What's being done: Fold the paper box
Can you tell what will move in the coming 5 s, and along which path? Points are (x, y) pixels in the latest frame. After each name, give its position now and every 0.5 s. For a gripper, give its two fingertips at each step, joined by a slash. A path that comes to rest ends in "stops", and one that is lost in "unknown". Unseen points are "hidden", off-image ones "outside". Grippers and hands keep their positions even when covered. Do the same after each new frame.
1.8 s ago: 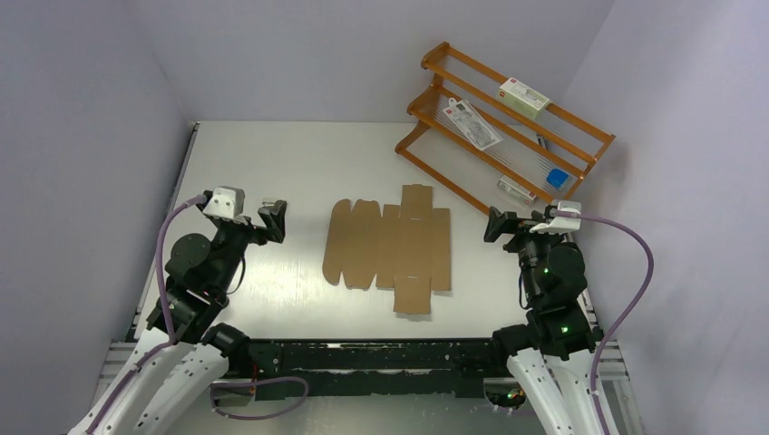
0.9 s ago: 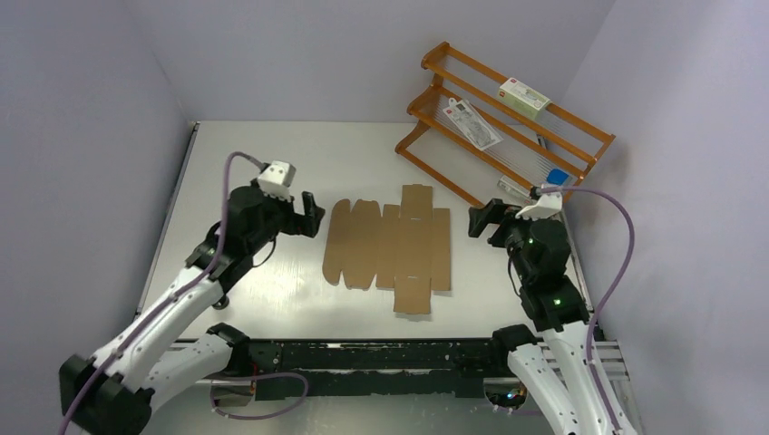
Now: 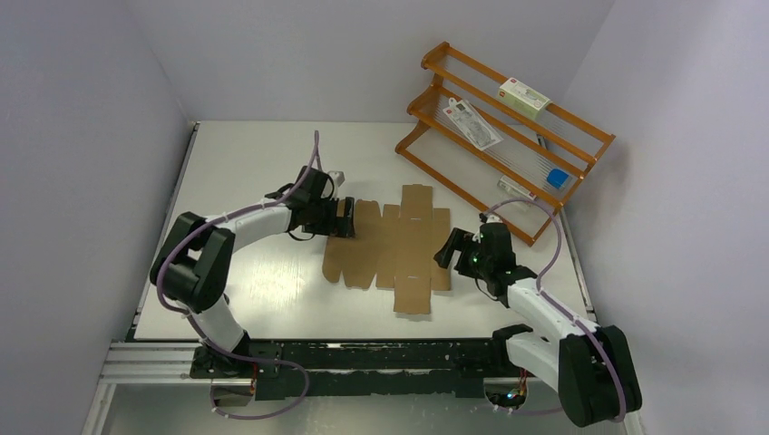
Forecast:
brown cardboard box blank: (389, 246) (388, 246) (384, 244) (377, 245) stops
robot's left gripper: (328, 232)/(355, 236) (326, 240)/(353, 243) (324, 267)/(347, 267) (309, 291)/(336, 289) (298, 221)/(329, 223) (313, 223)/(341, 226) (315, 245)/(341, 246) (311, 271)/(337, 270) (305, 276)/(333, 274) (297, 212)/(325, 211) (309, 211)/(333, 209)
robot's right gripper: (436, 256)/(461, 264) (436, 255)/(446, 258) (429, 234)/(437, 236) (406, 202)/(423, 202) (430, 227)/(457, 232) (425, 241)/(449, 250) (410, 225)/(433, 233) (396, 208)/(420, 212) (393, 201)/(419, 202) (417, 203)/(447, 204) (431, 232)/(461, 237)

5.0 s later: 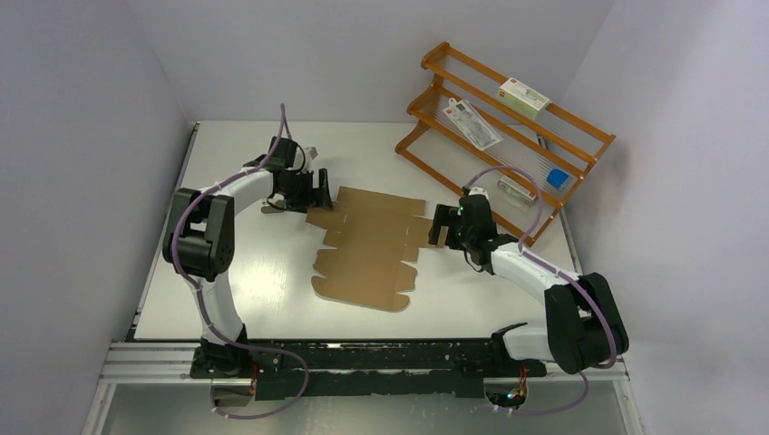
robot's left gripper: (310, 211)/(334, 209) (310, 225)/(333, 222) (304, 245)/(327, 243) (290, 229)/(317, 228) (306, 206)/(330, 204) (310, 213)/(331, 210) (315, 216)/(333, 213) (322, 215)/(334, 212) (329, 213)/(334, 212) (333, 212)/(334, 212) (344, 211)/(344, 211)
robot's right gripper: (431, 233)/(461, 238) (419, 235)/(448, 239) (416, 235)/(445, 237) (425, 227)/(456, 227) (410, 206)/(438, 205) (404, 208)/(423, 208) (400, 208)/(413, 209) (400, 208)/(406, 209) (401, 209)/(403, 209) stops

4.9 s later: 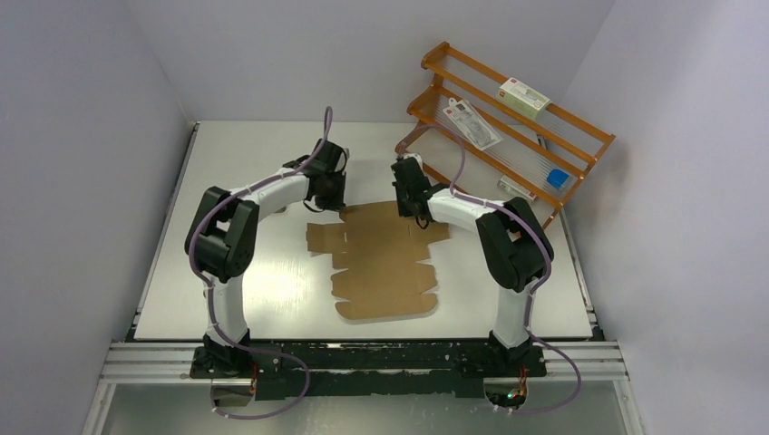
robot's left gripper: (343, 211)/(344, 211) (332, 211)/(347, 212) (306, 222)/(329, 220) (308, 262)/(329, 258) (324, 271)/(340, 267) (332, 270)/(345, 267) (324, 259)/(337, 254) (333, 259)/(339, 257) (338, 253)/(339, 252) (330, 259)/(341, 256) (342, 259)/(348, 257)
robot's right gripper: (406, 208)/(406, 208) (405, 209)/(410, 208) (427, 209)/(439, 209) (425, 247)/(437, 248) (419, 254)/(429, 255) (419, 255)/(424, 255) (421, 255)/(426, 256) (423, 254)/(426, 254) (424, 246)/(424, 246) stops

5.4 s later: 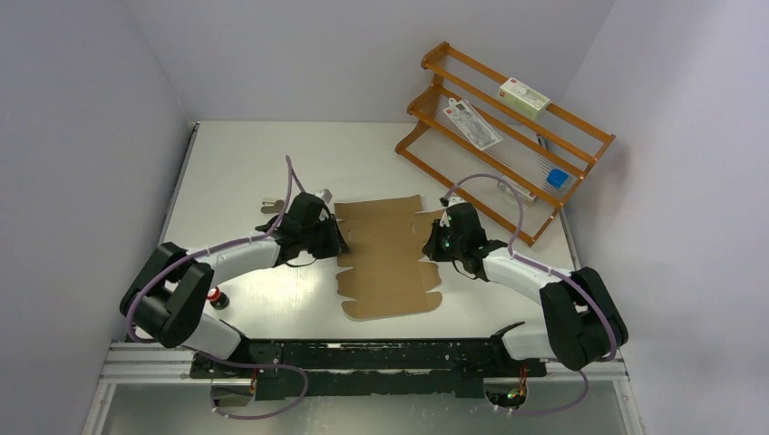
robot's left gripper: (346, 252)/(350, 251) (331, 257)/(346, 253) (337, 262)/(346, 259) (346, 260)/(349, 259) (349, 256)/(360, 254) (306, 233)/(330, 227) (297, 242)/(319, 234) (315, 240)/(318, 239) (319, 228)/(319, 228) (333, 229)/(335, 229) (325, 233)/(329, 233)
robot's right gripper: (424, 250)/(424, 250) (423, 250)/(423, 250) (423, 250)/(423, 250) (423, 250)/(423, 250) (421, 252)/(421, 252) (435, 236)/(443, 236) (446, 232)/(453, 235) (443, 229)/(443, 229) (438, 225)/(438, 225) (423, 225)/(423, 225) (427, 232)/(428, 232)

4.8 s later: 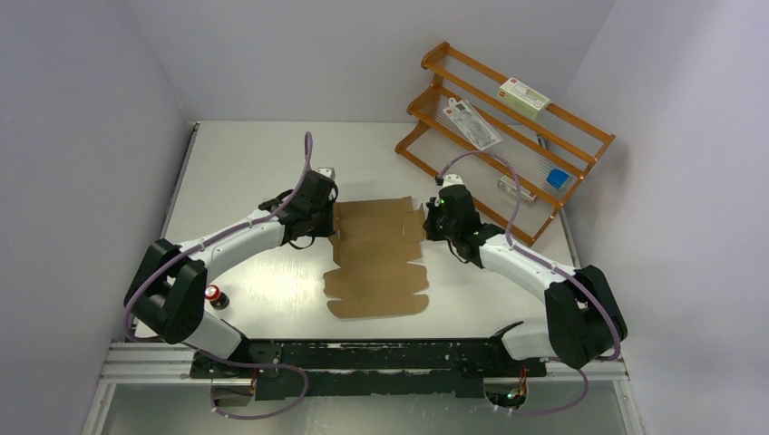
brown cardboard box blank: (376, 255) (370, 262) (370, 262) (370, 262) (370, 263) (367, 268) (358, 259) (366, 242) (372, 234) (374, 241) (380, 248)
robot's left gripper: (330, 229)/(332, 229) (305, 236)/(324, 234) (292, 208)/(317, 209) (285, 219)/(312, 219) (282, 219)/(310, 219) (283, 221)/(310, 220) (283, 220)/(309, 219) (275, 213)/(300, 209) (279, 200)/(303, 195) (283, 196)/(307, 193) (282, 222)/(304, 220)
robot's right gripper: (425, 226)/(425, 226) (425, 232)/(434, 232) (397, 204)/(423, 194) (370, 208)/(386, 192) (366, 218)/(375, 204) (369, 221)/(371, 217) (373, 210)/(373, 210) (382, 196)/(383, 196) (389, 193)/(389, 193) (384, 203)/(384, 203) (386, 212)/(386, 212)

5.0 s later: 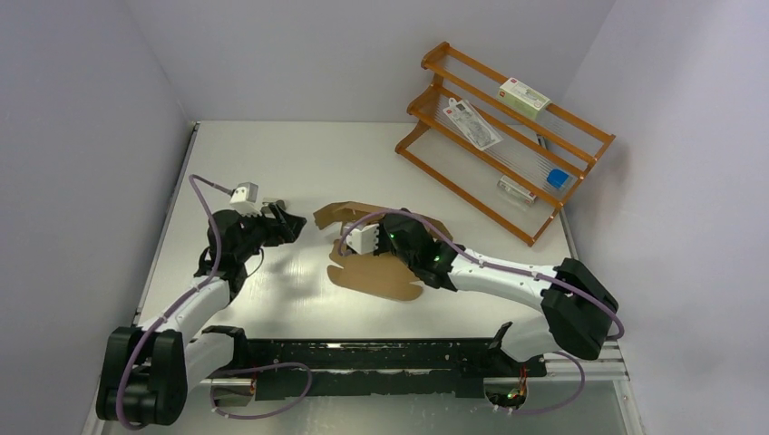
brown cardboard box blank: (381, 249) (384, 252) (386, 254) (388, 255) (390, 257) (392, 261) (393, 265) (391, 270) stops
robot's left gripper: (282, 221)/(305, 220) (297, 220)/(318, 223) (305, 216)/(324, 220) (322, 214)/(335, 219) (335, 216)/(337, 217) (340, 230)/(341, 230) (347, 244)/(348, 244) (351, 253)/(352, 254) (349, 255)/(353, 257) (330, 240)/(349, 251) (285, 215)/(312, 220)
robot's right gripper: (387, 214)/(387, 213) (391, 219)/(391, 219) (397, 223)/(397, 223) (399, 225)/(399, 225) (399, 225)/(399, 225) (399, 224)/(399, 224) (397, 231)/(397, 231) (395, 239)/(395, 239) (395, 247)/(395, 247) stops

